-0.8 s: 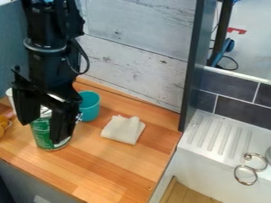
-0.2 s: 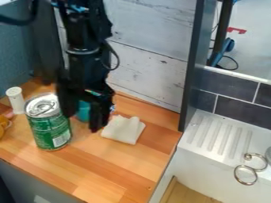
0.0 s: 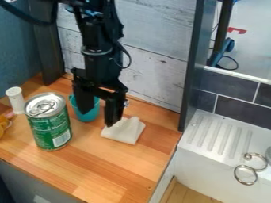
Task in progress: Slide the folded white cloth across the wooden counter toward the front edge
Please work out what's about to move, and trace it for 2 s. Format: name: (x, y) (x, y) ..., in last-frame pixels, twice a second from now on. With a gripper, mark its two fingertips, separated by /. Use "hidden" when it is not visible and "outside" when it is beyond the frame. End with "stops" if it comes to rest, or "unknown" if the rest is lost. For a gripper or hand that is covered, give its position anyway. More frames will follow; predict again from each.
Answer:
folded white cloth: (123, 130) (123, 130) (123, 130) (119, 135) (106, 152)
black robot gripper: (84, 113)/(110, 126) (104, 116)/(127, 125) (111, 125)/(134, 134) (108, 135)/(133, 145) (95, 154)/(121, 165)

